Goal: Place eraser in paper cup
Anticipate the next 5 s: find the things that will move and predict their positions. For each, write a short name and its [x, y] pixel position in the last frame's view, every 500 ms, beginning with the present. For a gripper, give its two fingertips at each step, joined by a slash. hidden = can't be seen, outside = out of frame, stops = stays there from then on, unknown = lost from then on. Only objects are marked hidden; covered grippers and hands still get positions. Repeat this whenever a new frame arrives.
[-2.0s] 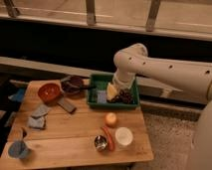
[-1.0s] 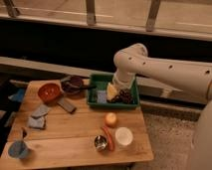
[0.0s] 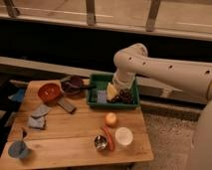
robot's right gripper: [112, 97]/[129, 87] [112, 97]/[129, 87] [97, 95]/[111, 81] [81, 96]/[94, 80] [79, 97]/[92, 81] [63, 100]/[75, 84] [57, 104]/[68, 88] [57, 104]/[68, 88] [58, 104]/[69, 89] [57, 105]/[68, 91] [54, 107]/[65, 93]

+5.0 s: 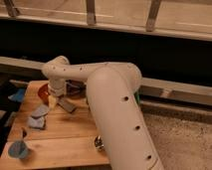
grey rectangular eraser: [67, 105] [67, 105] [67, 105] [67, 105] [67, 106] [67, 106] [66, 103] [74, 99] [87, 101] [102, 108] [109, 114]
robot's right gripper: [54, 107]/[65, 93] [53, 109]/[63, 95] [57, 109]/[68, 95] [58, 109]/[68, 96] [58, 109]/[68, 97] [61, 106]/[65, 101] [64, 100]/[64, 99] [70, 95]/[71, 95] [84, 96]/[84, 95] [98, 102]/[99, 101] [105, 107]/[107, 107]

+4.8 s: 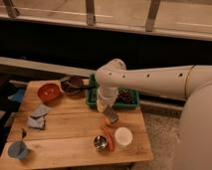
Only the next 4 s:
grey rectangular eraser: [110, 114] [109, 114] [114, 115] [121, 118] [125, 123] [126, 128] [127, 132] [127, 134] [127, 136]
robot's right gripper: [106, 107]/[107, 107] [106, 107]/[107, 107] [107, 106]/[108, 106] [118, 111]/[120, 110] [123, 115]/[125, 114] [124, 120]/[125, 120] [124, 123]/[126, 123] [121, 127]/[130, 125] [115, 129]/[135, 123]

